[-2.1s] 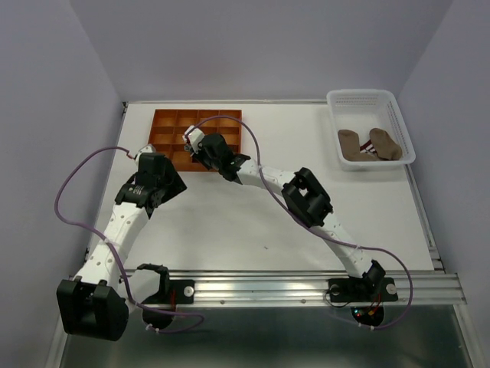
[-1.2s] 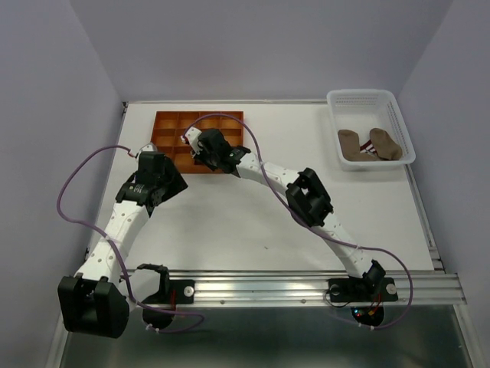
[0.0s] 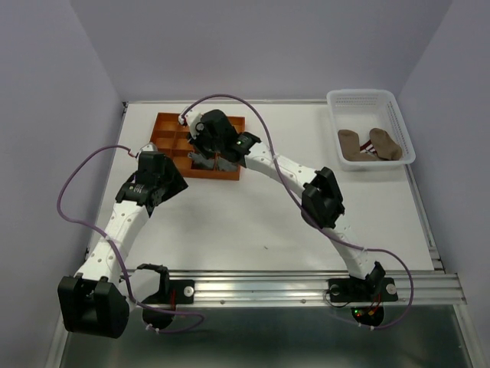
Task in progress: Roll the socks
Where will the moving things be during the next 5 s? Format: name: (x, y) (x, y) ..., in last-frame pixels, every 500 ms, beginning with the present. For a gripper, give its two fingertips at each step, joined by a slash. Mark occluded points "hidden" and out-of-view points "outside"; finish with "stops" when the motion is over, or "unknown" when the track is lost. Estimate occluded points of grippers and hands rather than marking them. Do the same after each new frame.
white plastic basket: (370, 128) (370, 128) (370, 128) (370, 128) (370, 128) (370, 128) (370, 128) (370, 128) (370, 128) (366, 128) (360, 127)
brown sock with striped cuff: (383, 145) (383, 145) (383, 145) (383, 145) (383, 145) (383, 145) (383, 145) (383, 145) (383, 145) (379, 145) (373, 144)
robot's left gripper: (169, 192)/(184, 184) (170, 192)/(185, 183) (171, 191)/(185, 183) (171, 191)/(186, 182) (172, 191)/(186, 182) (172, 191)/(187, 182) (172, 190)/(187, 182) (173, 189)/(187, 181) (169, 178)/(186, 166) (172, 172)/(190, 158) (170, 172)/(189, 157)
robot's right gripper: (194, 150)/(195, 148) (196, 162)/(197, 160) (198, 166)/(199, 165) (197, 163)/(198, 162) (192, 147)/(193, 145) (195, 155)/(196, 154) (195, 162)/(196, 161) (193, 147)/(201, 140) (288, 74)/(315, 73) (348, 112)/(370, 119) (342, 127)/(361, 133)

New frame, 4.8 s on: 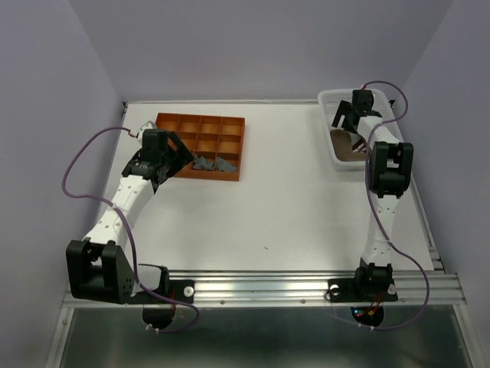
white plastic basket: (361, 128) (358, 127) (354, 127) stops
brown sock with striped cuff: (347, 149) (343, 148) (340, 147) (340, 147) (338, 146) (338, 90) (294, 142) (270, 176) (277, 182) (284, 189) (287, 189)
brown sock with striped cuff: (374, 145) (370, 143) (367, 142) stops
robot's left gripper: (171, 171)/(190, 156) (170, 172)/(189, 157) (168, 172)/(187, 157) (168, 172)/(187, 157) (168, 172)/(188, 157) (173, 170)/(192, 156) (179, 173)/(197, 159) (179, 175)/(197, 161) (183, 184)/(200, 171) (183, 183)/(201, 170) (187, 187)/(205, 174)
robot's right gripper: (340, 125)/(360, 131) (348, 131)/(348, 131) (340, 107)/(350, 110) (331, 136)/(343, 139) (338, 134)/(338, 134) (352, 70)/(352, 70) (289, 113)/(289, 113) (280, 146)/(280, 146) (298, 167)/(298, 167) (291, 166)/(291, 166) (282, 146)/(290, 146)

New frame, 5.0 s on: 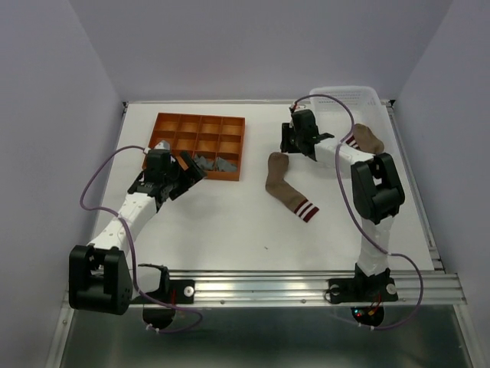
brown sock with striped cuff: (287, 189) (287, 189) (287, 189) (285, 191) (279, 190) (274, 189) (272, 188) (271, 185) (271, 185) (268, 187) (260, 189)
robot's left gripper: (187, 187)/(205, 174) (193, 183)/(211, 171) (246, 164)/(266, 158) (278, 177)/(297, 175) (279, 172)/(299, 171) (273, 172)/(293, 173) (259, 147)/(280, 147) (217, 180)/(239, 176) (215, 187)/(237, 182) (214, 189)/(236, 184) (213, 206)/(234, 200)
robot's right gripper: (282, 146)/(290, 146) (279, 157)/(301, 154) (287, 205)/(308, 206) (284, 216)/(302, 217) (267, 225)/(284, 222) (250, 223)/(267, 215) (263, 221)/(278, 202) (273, 221)/(277, 211) (275, 223)/(277, 217) (267, 226)/(267, 226) (252, 225)/(252, 225)

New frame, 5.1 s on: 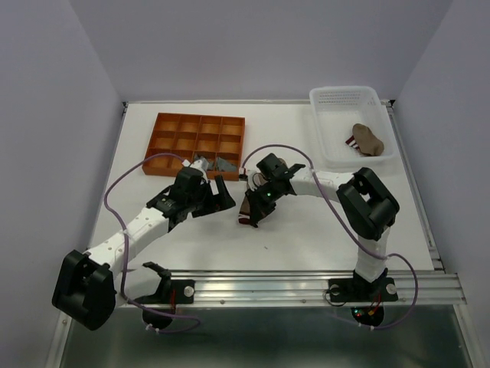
brown sock with striped cuff: (259, 189) (258, 189) (257, 189) (256, 189) (256, 187) (256, 185) (256, 183) (255, 182) stops
robot's left gripper: (213, 209)/(234, 203) (224, 216)/(240, 212) (231, 219)/(240, 217) (235, 219)/(241, 218) (242, 214)/(242, 214) (243, 209)/(243, 209) (243, 210)/(243, 210) (244, 209)/(244, 209) (242, 208)/(242, 208) (240, 206)/(240, 206) (233, 209)/(241, 203)
robot's right gripper: (250, 224)/(250, 224) (247, 223)/(247, 223) (247, 223)/(247, 223) (247, 223)/(247, 223) (247, 220)/(248, 220) (253, 211)/(257, 207) (253, 220)/(258, 212) (245, 214)/(250, 204) (246, 214)/(251, 204) (247, 211)/(248, 210) (241, 215)/(241, 215)

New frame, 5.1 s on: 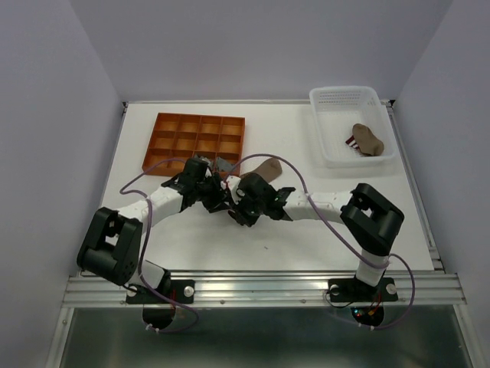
robot's left gripper: (229, 207)/(237, 201) (220, 215)/(229, 210) (220, 215)/(230, 210) (220, 218)/(229, 213) (226, 212)/(230, 210) (228, 210)/(229, 210) (228, 209)/(229, 209) (230, 210)/(231, 209) (230, 210)/(231, 209) (228, 210)/(231, 208) (215, 207)/(227, 200)

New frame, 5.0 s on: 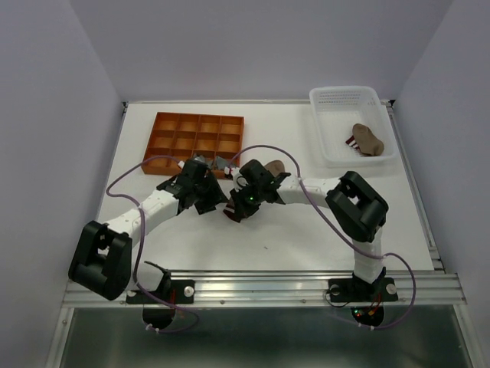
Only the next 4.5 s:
brown sock with striped cuff: (251, 187) (251, 189) (252, 188) (253, 187) (253, 186) (254, 187) (254, 190) (254, 192) (255, 196) (256, 201)
robot's left gripper: (215, 207)/(227, 200) (215, 215)/(227, 208) (224, 214)/(232, 210) (224, 213)/(231, 208) (224, 214)/(228, 212) (227, 210)/(230, 209) (234, 205)/(234, 205) (233, 207)/(233, 207) (228, 218)/(228, 218) (228, 232)/(228, 232)
robot's right gripper: (234, 219)/(234, 219) (236, 219)/(236, 219) (236, 217)/(236, 217) (238, 215)/(238, 215) (238, 215)/(238, 215) (238, 214)/(238, 214) (238, 215)/(238, 215) (240, 210)/(242, 209) (237, 227)/(240, 223) (233, 231)/(235, 225)

